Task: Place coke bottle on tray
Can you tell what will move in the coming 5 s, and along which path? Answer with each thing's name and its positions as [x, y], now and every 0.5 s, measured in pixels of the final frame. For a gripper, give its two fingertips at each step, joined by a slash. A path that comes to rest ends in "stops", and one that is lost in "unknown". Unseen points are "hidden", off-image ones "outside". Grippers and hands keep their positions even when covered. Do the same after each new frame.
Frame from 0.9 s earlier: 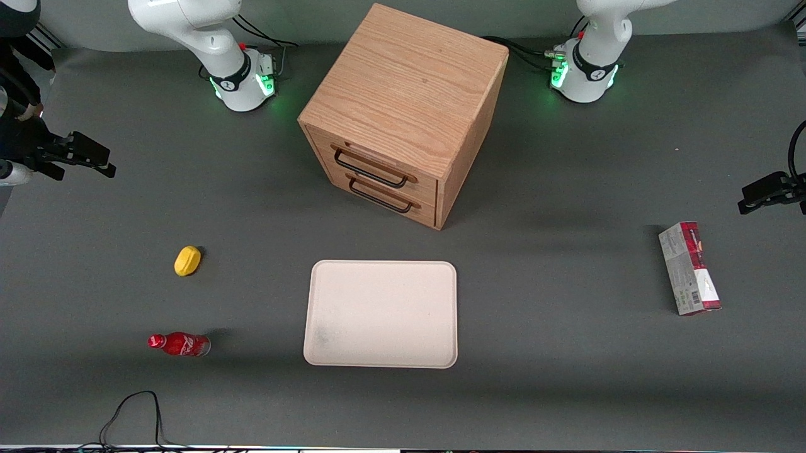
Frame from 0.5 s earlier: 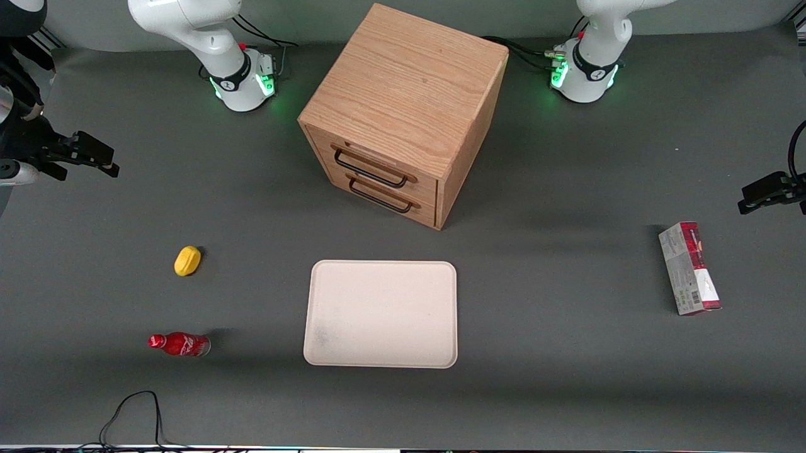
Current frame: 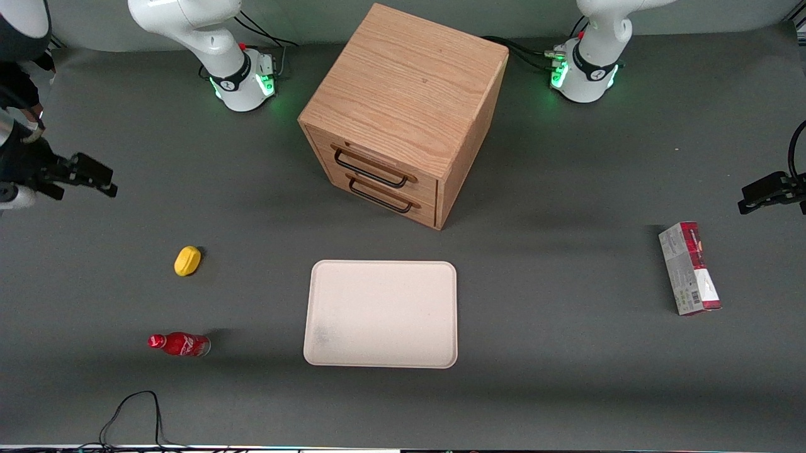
red coke bottle: [181, 344] [181, 344] [181, 344] [181, 344] [181, 344] [182, 344] [174, 335] [197, 322] [274, 315] [296, 319] [318, 323]
gripper: [65, 197]/[114, 195] [65, 296]/[111, 294] [121, 341]/[162, 337] [137, 349]/[176, 346] [147, 346]/[184, 341] [162, 344]/[176, 342] [159, 344]/[173, 343] [145, 303]/[161, 305] [253, 308]/[269, 310] [295, 326]/[309, 327] [302, 327]/[322, 328]

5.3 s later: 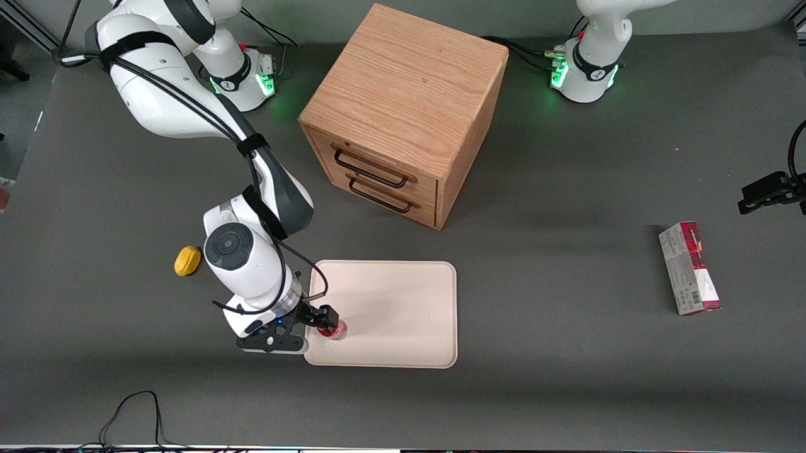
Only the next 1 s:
gripper: [294, 329]/[329, 330] [264, 328]/[305, 330] [146, 272]/[194, 269]

